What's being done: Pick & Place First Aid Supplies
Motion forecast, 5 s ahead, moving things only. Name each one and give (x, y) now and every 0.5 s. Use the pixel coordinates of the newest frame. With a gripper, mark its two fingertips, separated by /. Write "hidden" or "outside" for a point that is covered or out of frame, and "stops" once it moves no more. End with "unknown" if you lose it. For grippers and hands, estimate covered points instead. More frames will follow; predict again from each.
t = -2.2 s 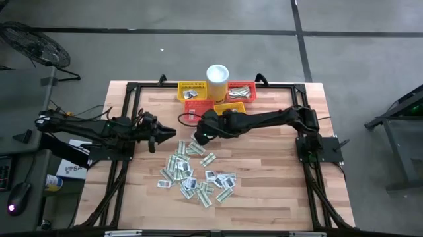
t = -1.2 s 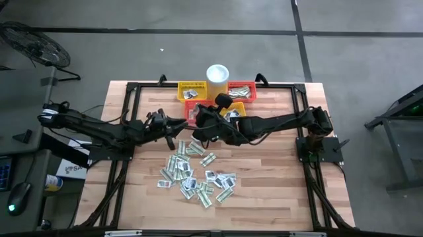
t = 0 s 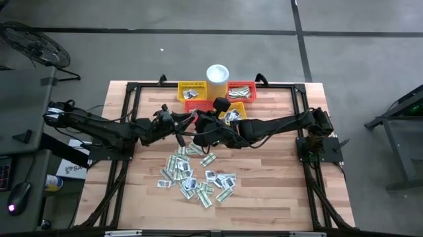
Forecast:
small white and red packet: (194, 112) (194, 112) (194, 110) (192, 106) (188, 96) (189, 90) (191, 90) (195, 93) stops
robot's left gripper: (193, 114)/(195, 117) (194, 115)/(194, 116) (193, 114)/(193, 114) (192, 109)/(192, 109) (184, 98)/(184, 98) (188, 90)/(188, 90) (187, 92)/(187, 92) (186, 91)/(187, 93) (183, 97)/(184, 99) (180, 120)/(181, 123) (174, 137)/(175, 139)
robot's right gripper: (198, 111)/(198, 111) (198, 112)/(198, 112) (195, 118)/(198, 113) (213, 111)/(219, 103) (224, 111)/(230, 104) (226, 112)/(232, 105) (227, 113)/(233, 106) (226, 114)/(233, 107) (224, 117)/(228, 109) (212, 132)/(214, 123) (213, 146)/(212, 137)

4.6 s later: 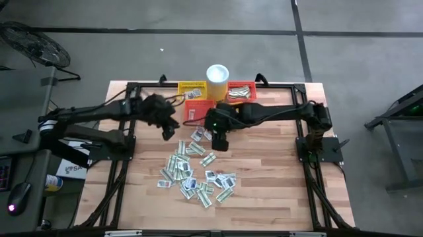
white and blue wipe packet: (210, 134) hidden hidden hidden hidden hidden hidden hidden hidden hidden (227, 116)
robot's left gripper: (178, 124)/(179, 127) (173, 139)/(174, 142) (173, 140)/(174, 143) (173, 140)/(174, 143) (173, 140)/(174, 143) (172, 141)/(173, 144) (172, 141)/(173, 144) (173, 140)/(174, 143) (181, 133)/(182, 136) (182, 117)/(183, 120) (184, 112)/(185, 115)
robot's right gripper: (212, 135)/(213, 126) (212, 148)/(210, 139) (211, 142)/(211, 134) (208, 141)/(210, 134) (206, 139)/(210, 133) (207, 149)/(212, 143) (216, 155)/(219, 151) (218, 152)/(218, 152) (224, 131)/(224, 131) (229, 115)/(229, 115) (229, 112)/(229, 112)

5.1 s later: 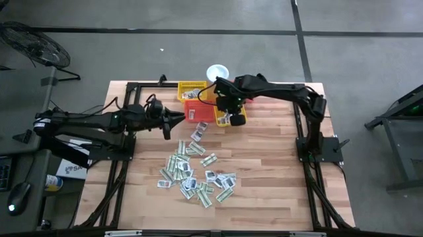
robot's left gripper: (185, 114)/(186, 117) (186, 121)/(187, 123) (187, 128)/(187, 130) (183, 137)/(183, 139) (172, 135)/(173, 138) (166, 134)/(166, 137) (164, 134)/(164, 137) (164, 134)/(164, 137) (164, 134)/(164, 137) (164, 134)/(164, 137) (163, 130)/(163, 133)
robot's right gripper: (230, 112)/(230, 111) (234, 114)/(234, 112) (229, 117)/(230, 111) (204, 126)/(205, 120) (201, 134)/(201, 129) (201, 133)/(202, 127) (201, 130)/(203, 125) (201, 132)/(203, 127) (202, 130)/(204, 125) (203, 131)/(203, 131) (206, 133)/(206, 133)

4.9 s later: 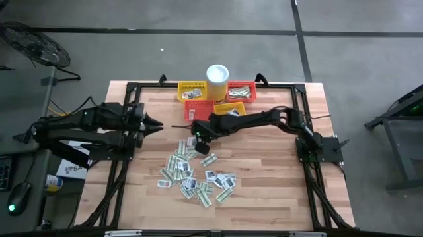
robot's left gripper: (163, 126)/(163, 129) (164, 131)/(163, 134) (168, 127)/(168, 130) (174, 121)/(175, 123) (180, 121)/(182, 124) (185, 128)/(186, 131) (181, 130)/(182, 133) (182, 135)/(184, 137) (186, 140)/(188, 141) (185, 135)/(189, 135) (186, 139)/(192, 140)
robot's right gripper: (203, 135)/(203, 135) (219, 124)/(219, 124) (223, 109)/(223, 109) (229, 115)/(229, 115) (230, 115)/(230, 113) (227, 122)/(227, 115) (213, 133)/(215, 128) (216, 136)/(219, 132) (216, 135)/(220, 132) (217, 138)/(220, 134) (218, 138)/(221, 134)

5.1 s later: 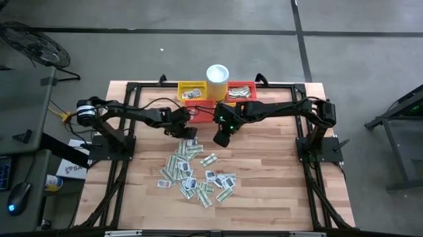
robot's right gripper: (218, 138)/(221, 134) (219, 138)/(222, 134) (215, 142)/(217, 137) (210, 142)/(210, 142) (203, 146)/(203, 146) (200, 145)/(200, 145) (199, 143)/(199, 143) (199, 147)/(199, 147) stops

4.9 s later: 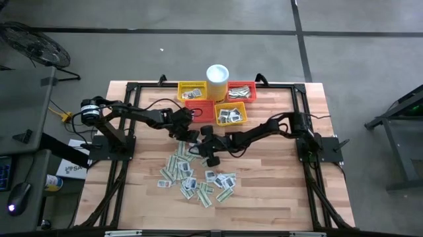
white and blue wipe packet: (196, 142) (197, 142) (199, 141) (202, 134) (208, 120) (220, 109) (228, 108) (225, 113) stops
robot's left gripper: (192, 142)/(197, 143) (194, 142)/(197, 143) (196, 143)/(196, 143) (198, 141)/(198, 141) (206, 119)/(206, 119) (217, 110)/(217, 110) (226, 107)/(226, 107) (224, 109)/(226, 109) (213, 112)/(217, 113) (189, 129)/(192, 133) (178, 144)/(180, 147)
robot's right gripper: (198, 146)/(198, 146) (199, 147)/(199, 147) (199, 148)/(199, 148) (209, 139)/(209, 139) (234, 121)/(234, 121) (258, 110)/(258, 110) (271, 104)/(271, 104) (280, 103)/(280, 103) (279, 104)/(279, 104) (275, 106)/(275, 106) (271, 107)/(271, 107)

